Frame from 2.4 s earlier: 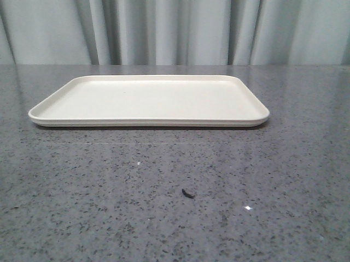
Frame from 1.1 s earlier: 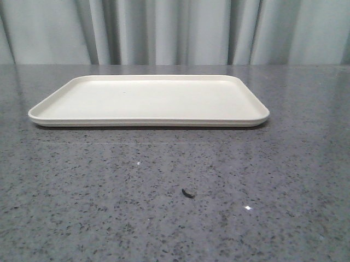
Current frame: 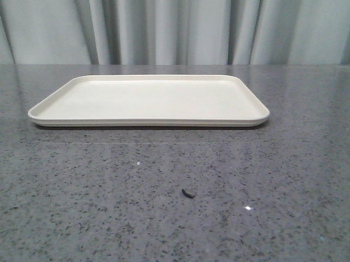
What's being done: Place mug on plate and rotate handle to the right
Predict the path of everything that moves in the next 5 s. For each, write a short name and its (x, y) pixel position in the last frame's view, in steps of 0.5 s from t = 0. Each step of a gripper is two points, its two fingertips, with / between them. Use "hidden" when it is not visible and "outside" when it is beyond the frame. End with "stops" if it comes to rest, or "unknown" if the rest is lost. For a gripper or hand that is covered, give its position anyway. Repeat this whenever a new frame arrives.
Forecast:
white smiley mug with black handle: hidden hidden hidden (39, 36) (103, 58) (142, 72) (142, 74) (142, 77) stops
left gripper: outside outside outside outside outside (111, 64)/(121, 62) (113, 66)/(122, 64) (113, 50)/(134, 49) outside outside outside

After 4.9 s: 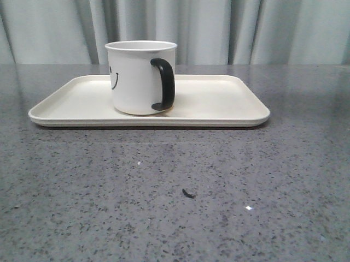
white smiley mug with black handle: (142, 77) (142, 77) (142, 77) (142, 77) (142, 77) (144, 77) (159, 30) (165, 20) (167, 27) (168, 59) (159, 76)
right gripper: outside outside (169, 13)/(201, 16) (154, 40)/(185, 42) (151, 59)/(179, 61) (160, 62)/(171, 62) outside outside outside (165, 44)/(171, 42) (156, 62)/(162, 60)

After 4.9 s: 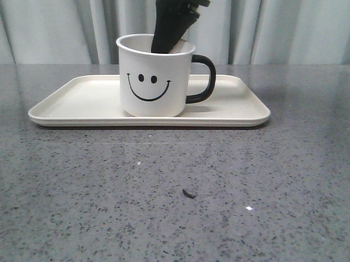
white smiley mug with black handle: (159, 76) (159, 76) (158, 76) (155, 76) (152, 79) stops
right gripper: (156, 62)/(162, 60) (156, 62)/(162, 61) (156, 62)/(161, 60) (154, 61)/(159, 59) (153, 61)/(158, 59) (151, 56)/(159, 54) outside outside outside outside outside

